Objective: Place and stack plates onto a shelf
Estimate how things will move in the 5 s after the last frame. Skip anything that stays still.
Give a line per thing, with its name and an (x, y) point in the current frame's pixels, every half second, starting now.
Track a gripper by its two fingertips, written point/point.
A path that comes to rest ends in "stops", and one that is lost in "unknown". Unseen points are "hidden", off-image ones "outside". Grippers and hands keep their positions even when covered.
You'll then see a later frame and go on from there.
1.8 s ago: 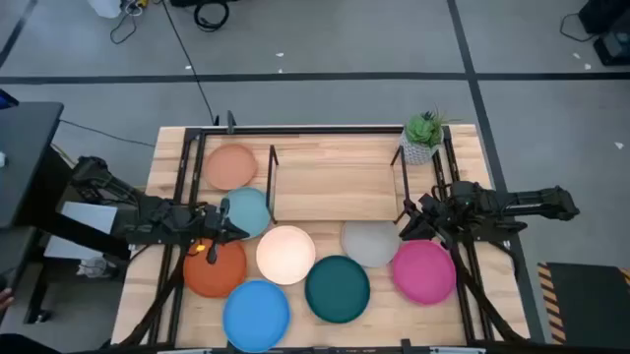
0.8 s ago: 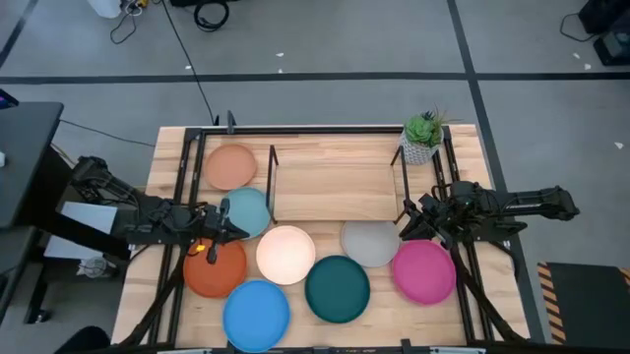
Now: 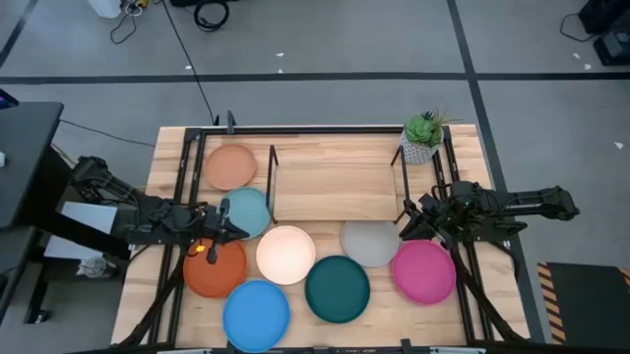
robot's left gripper: (250, 236)/(250, 236) (250, 236)/(250, 236) (246, 230)/(246, 230) (245, 227)/(245, 227) (246, 220)/(246, 220) (246, 210)/(246, 210) stops
robot's right gripper: (402, 239)/(400, 236) (402, 239)/(400, 236) (400, 234)/(398, 231) (396, 222)/(394, 220) (396, 202)/(396, 199) (385, 223)/(385, 220) (381, 264)/(380, 260) (388, 275)/(385, 267) (383, 271)/(379, 258) (379, 266)/(378, 263) (378, 264)/(378, 264)

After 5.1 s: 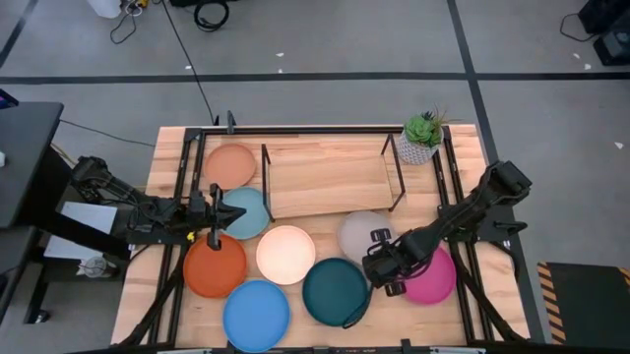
gray plate: (365, 238) (355, 236) (353, 203) (358, 185) stops
dark teal plate: (335, 292) (335, 292) (335, 292) (335, 292) (335, 292) (335, 292) (335, 292) (334, 292) (331, 292) (336, 280) (333, 270)
robot's right gripper: (377, 266)/(377, 265) (368, 262)/(368, 262) (362, 231)/(362, 230) (363, 212)/(363, 212) (363, 209)/(363, 207) (365, 231)/(364, 225) (371, 284)/(368, 278) (370, 297)/(366, 293) (364, 300)/(360, 298) (364, 298)/(364, 298) (360, 291)/(359, 290)

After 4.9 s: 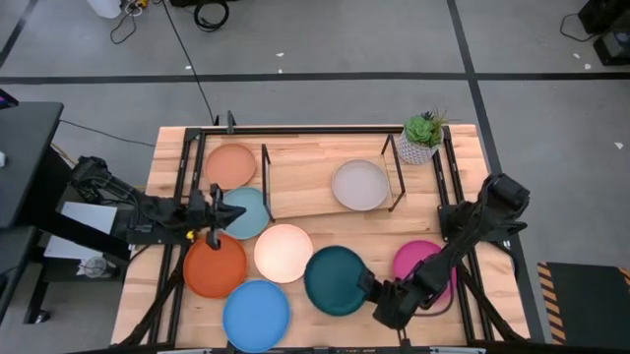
dark teal plate: (337, 280) (319, 231) (304, 183) (299, 183) stops
cream plate: (283, 254) (283, 254) (283, 254) (283, 254) (283, 254) (283, 254) (283, 254) (290, 251) (303, 248) (320, 243) (342, 201)
robot's left gripper: (246, 210)/(246, 210) (250, 229)/(250, 230) (255, 233)/(255, 234) stops
robot's right gripper: (364, 297)/(364, 297) (339, 258)/(339, 258) (320, 212)/(320, 211) (315, 210)/(315, 209) (313, 214)/(311, 210) (312, 248)/(309, 243) (315, 270)/(308, 262) (313, 265)/(310, 263) (325, 270)/(324, 270) (338, 275)/(338, 275) (350, 230)/(350, 230)

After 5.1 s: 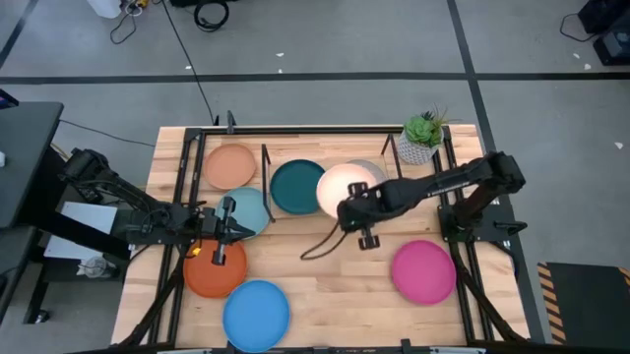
cream plate: (346, 192) (359, 180) stops
magenta plate: (423, 272) (423, 272) (423, 272) (423, 272) (423, 272) (423, 272) (423, 272) (423, 271) (423, 269) (373, 264) (333, 243)
robot's right gripper: (352, 222)/(352, 221) (359, 208)/(359, 207) (358, 210)/(358, 206) (355, 211)/(356, 207) (357, 209)/(358, 205) (354, 236)/(355, 232) (385, 284)/(387, 279) (395, 287)/(399, 279) (396, 285)/(398, 281) (379, 294)/(379, 294) (348, 271)/(348, 270)

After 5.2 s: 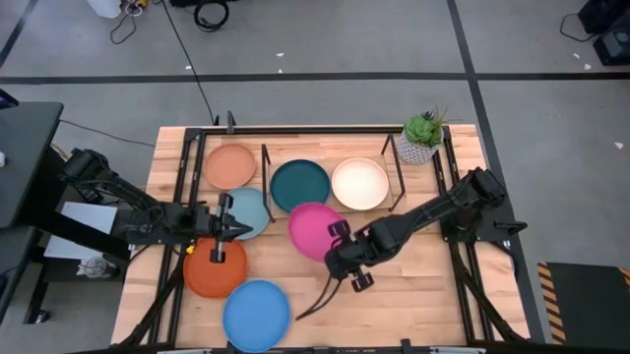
magenta plate: (319, 232) (302, 192) (299, 188) stops
robot's left gripper: (252, 229)/(252, 229) (253, 229)/(253, 229) (254, 230)/(253, 230) (254, 230)/(254, 230) (256, 233)/(256, 233) (255, 231)/(255, 231) (261, 229)/(261, 229) (240, 207)/(240, 207) (241, 248)/(241, 248) (239, 254)/(239, 254) (256, 242)/(257, 243)
robot's right gripper: (338, 260)/(338, 260) (319, 222)/(319, 221) (315, 213)/(314, 211) (308, 241)/(305, 235) (324, 254)/(322, 248) (337, 264)/(336, 258) (337, 258)/(335, 253) (343, 258)/(341, 252) stops

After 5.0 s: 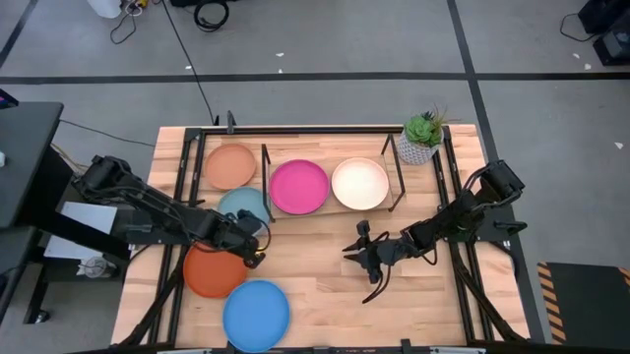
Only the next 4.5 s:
light blue plate: (243, 213) (242, 212) (241, 210) (239, 210) (236, 210) (233, 209) (221, 197) (227, 170) (307, 160) (346, 171)
robot's left gripper: (256, 242)/(257, 243) (253, 237)/(256, 241) (247, 234)/(248, 237) (244, 234)/(245, 238) (245, 235)/(245, 237) (242, 236)/(242, 236) (231, 222)/(231, 222) (245, 195)/(245, 196) (311, 192)/(311, 192) (342, 200)/(342, 200)
robot's right gripper: (344, 256)/(343, 251) (345, 257)/(343, 252) (346, 257)/(344, 251) (346, 259)/(345, 253) (346, 259)/(345, 253) (346, 259)/(344, 253) (346, 259)/(345, 253) (346, 259)/(344, 253) (346, 260)/(344, 254) (359, 263)/(358, 257)

